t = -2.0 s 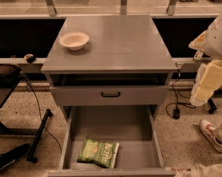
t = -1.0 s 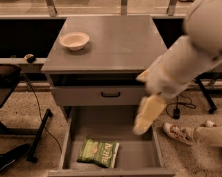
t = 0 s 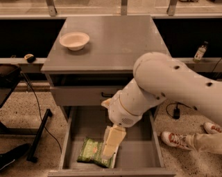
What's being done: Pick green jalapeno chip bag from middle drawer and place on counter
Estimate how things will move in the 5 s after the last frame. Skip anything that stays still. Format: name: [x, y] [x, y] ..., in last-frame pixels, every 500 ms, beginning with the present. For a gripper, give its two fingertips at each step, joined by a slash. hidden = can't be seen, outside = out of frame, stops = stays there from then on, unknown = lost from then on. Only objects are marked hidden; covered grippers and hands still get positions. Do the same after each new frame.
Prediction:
robot gripper: [105, 158]/[102, 104] [101, 164]/[99, 116] [98, 167]/[99, 125] [97, 163]/[99, 122] [96, 159]/[101, 121] [98, 159]/[106, 126] [97, 162]/[107, 130] [95, 162]/[104, 132] [90, 161]/[97, 135] [88, 161]/[94, 137] [88, 157]/[92, 140]

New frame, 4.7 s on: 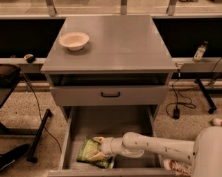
green jalapeno chip bag: [97, 152] [96, 152] [95, 151] [95, 147] [100, 141] [113, 129] [133, 113] [151, 95] [159, 77] [161, 69] [162, 65]
robot gripper: [88, 159]/[93, 139] [89, 156]/[92, 141] [89, 150]/[91, 141] [91, 144]/[92, 138] [96, 138]/[97, 133] [108, 126]/[109, 121] [128, 108]/[129, 103] [145, 89]/[147, 84] [153, 69]/[157, 64] [156, 59]/[160, 55] [157, 55]/[161, 52]

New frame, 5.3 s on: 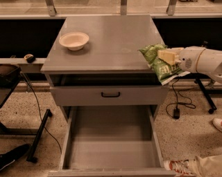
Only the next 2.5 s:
green jalapeno chip bag: [163, 63] [151, 50] [143, 48] [139, 51] [138, 52] [137, 54]
robot gripper: [158, 53]/[162, 51] [147, 40]/[151, 39] [139, 39]/[143, 37] [134, 42]/[140, 39] [133, 43]/[143, 38] [132, 45]/[146, 37]

